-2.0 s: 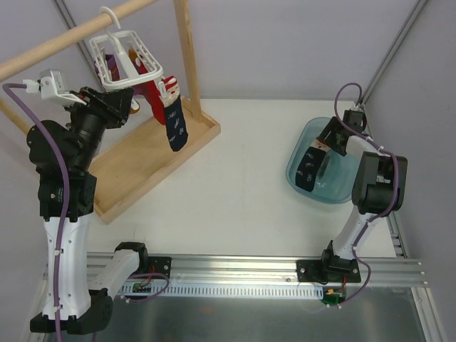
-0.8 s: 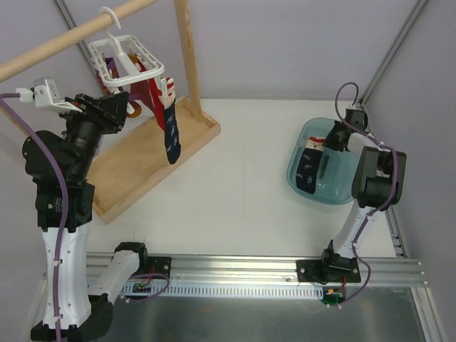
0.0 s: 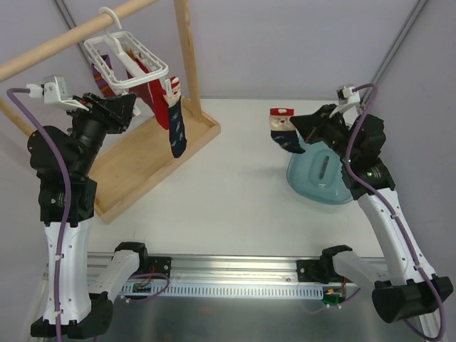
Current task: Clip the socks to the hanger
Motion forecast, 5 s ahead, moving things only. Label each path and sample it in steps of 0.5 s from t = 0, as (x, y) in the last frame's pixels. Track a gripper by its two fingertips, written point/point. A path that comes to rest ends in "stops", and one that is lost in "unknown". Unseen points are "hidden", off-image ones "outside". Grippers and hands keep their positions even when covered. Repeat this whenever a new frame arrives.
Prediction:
navy Santa sock: (284, 132) (235, 159) (191, 152) (164, 143) (162, 142) (163, 145) (165, 145) (166, 145) (167, 144) (168, 141) (171, 140)
robot's left gripper: (127, 93)/(132, 92) (128, 93)/(134, 92) (128, 94)/(133, 93) (127, 96)/(132, 95) (126, 95)/(132, 95) (126, 93)/(132, 93) (129, 90)/(135, 91) (133, 89)/(138, 90) (134, 89)/(139, 90) (136, 90)/(141, 91) (139, 91)/(144, 93)
robot's right gripper: (292, 117)/(292, 117) (234, 140)/(234, 140) (173, 134)/(173, 134) (158, 118)/(158, 118) (155, 118)/(155, 118) (158, 115)/(158, 115) (160, 114)/(160, 114) (161, 119)/(161, 119) (164, 117)/(164, 117) (164, 116)/(164, 116) (166, 114)/(166, 114)

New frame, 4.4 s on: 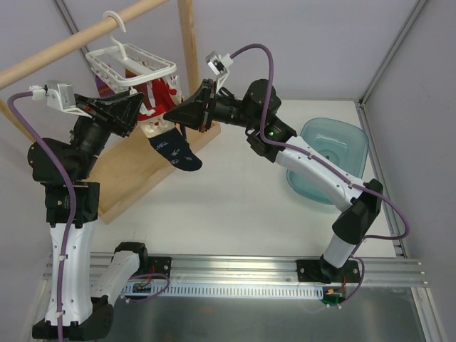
navy Santa sock: (167, 141) (171, 140) (174, 141) (175, 142) (175, 139) (173, 135) (171, 131) (170, 131) (164, 129) (163, 134) (162, 134)
robot's left gripper: (135, 90)/(141, 91) (139, 91)/(144, 93) (140, 90)/(145, 92) (141, 89)/(146, 90) (142, 88)/(147, 90) (144, 91)/(149, 93) (140, 93)/(144, 94) (133, 95)/(137, 95) (132, 96)/(135, 94) (129, 95)/(132, 93) (123, 96)/(127, 94)
robot's right gripper: (164, 116)/(164, 116) (165, 115)/(165, 115) (168, 114)/(168, 114) (172, 115)/(172, 115) (173, 113)/(173, 113) (172, 108)/(172, 108) (169, 107)/(169, 107) (165, 102)/(165, 102) (163, 102)/(163, 102) (159, 109)/(159, 109) (159, 109)/(159, 109)

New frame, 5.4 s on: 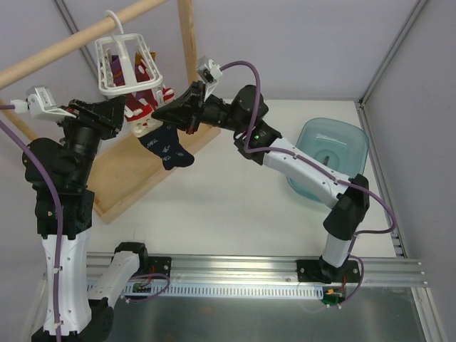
navy Santa sock: (157, 138) (161, 136) (163, 136) (164, 137) (164, 138) (165, 136) (166, 132) (165, 130) (166, 127) (168, 123) (163, 131)
robot's left gripper: (117, 96)/(122, 94) (120, 92)/(125, 91) (126, 90)/(131, 90) (126, 89)/(131, 89) (128, 90)/(133, 90) (130, 92)/(135, 93) (130, 93)/(135, 93) (131, 93)/(136, 93) (133, 93)/(137, 93) (130, 94)/(136, 94) (120, 96)/(138, 95)
robot's right gripper: (153, 114)/(153, 114) (158, 112)/(158, 112) (160, 111)/(160, 111) (161, 112)/(161, 112) (161, 112)/(161, 112) (161, 109)/(161, 109) (161, 107)/(161, 107) (160, 105)/(160, 105) (160, 103)/(160, 103) stops

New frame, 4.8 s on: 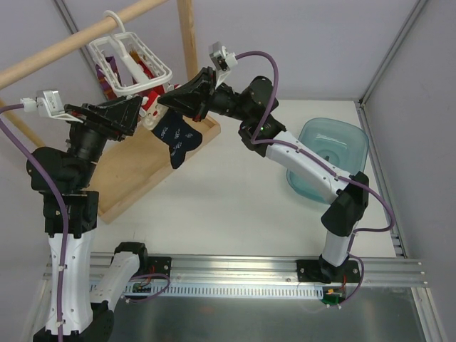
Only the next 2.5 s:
navy Santa sock: (169, 125) (152, 141) (145, 139) (140, 141) (144, 143) (141, 140)
robot's left gripper: (125, 95)/(139, 94) (115, 99)/(135, 97) (117, 129)/(141, 125) (135, 176)/(156, 170) (144, 195)/(162, 188) (144, 197)/(163, 191)
robot's right gripper: (159, 99)/(159, 99) (159, 115)/(163, 103) (239, 135)/(260, 119) (297, 186)/(322, 183) (305, 199)/(327, 198) (302, 200)/(325, 199)

